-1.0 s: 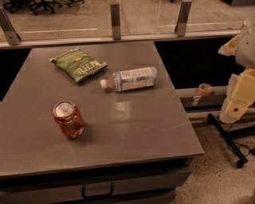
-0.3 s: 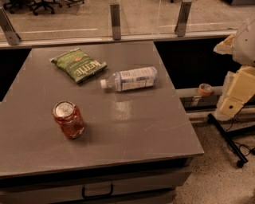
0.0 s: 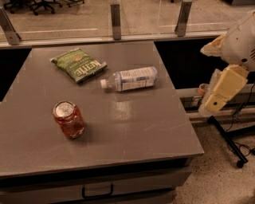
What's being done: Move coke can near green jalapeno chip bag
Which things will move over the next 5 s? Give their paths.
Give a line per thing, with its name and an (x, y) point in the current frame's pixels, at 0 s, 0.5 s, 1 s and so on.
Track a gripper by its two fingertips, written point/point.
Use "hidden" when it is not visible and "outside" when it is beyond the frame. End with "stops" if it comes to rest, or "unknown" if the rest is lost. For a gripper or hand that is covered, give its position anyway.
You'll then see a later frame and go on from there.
red coke can: (69, 120) (69, 120) (69, 120) (69, 120) (69, 120) (69, 120) (69, 120) (69, 120) (69, 120) (69, 111) (76, 99)
robot gripper with yellow fingers: (202, 51)/(202, 113) (175, 51)/(174, 109) (150, 51)/(149, 109) (134, 53)/(136, 118) (127, 58)/(128, 123) (111, 67)/(110, 130) (96, 77)/(92, 137) (81, 86)/(76, 141) (67, 95)/(65, 141) (65, 100)/(62, 126) (73, 89)/(69, 111)

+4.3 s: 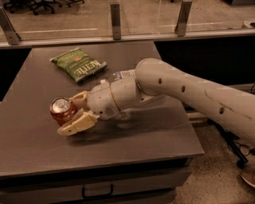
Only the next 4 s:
red coke can: (66, 116) (74, 103) (81, 91) (86, 81) (84, 78) (82, 76) (81, 74) (82, 75) (86, 77)
robot gripper with yellow fingers: (62, 104)/(59, 131) (70, 93)/(67, 116) (79, 81)/(74, 101) (84, 72)/(78, 90) (82, 70)/(76, 86) (80, 67)/(74, 83) (79, 66)/(73, 80) (83, 62)/(74, 81) (98, 54)/(76, 83)

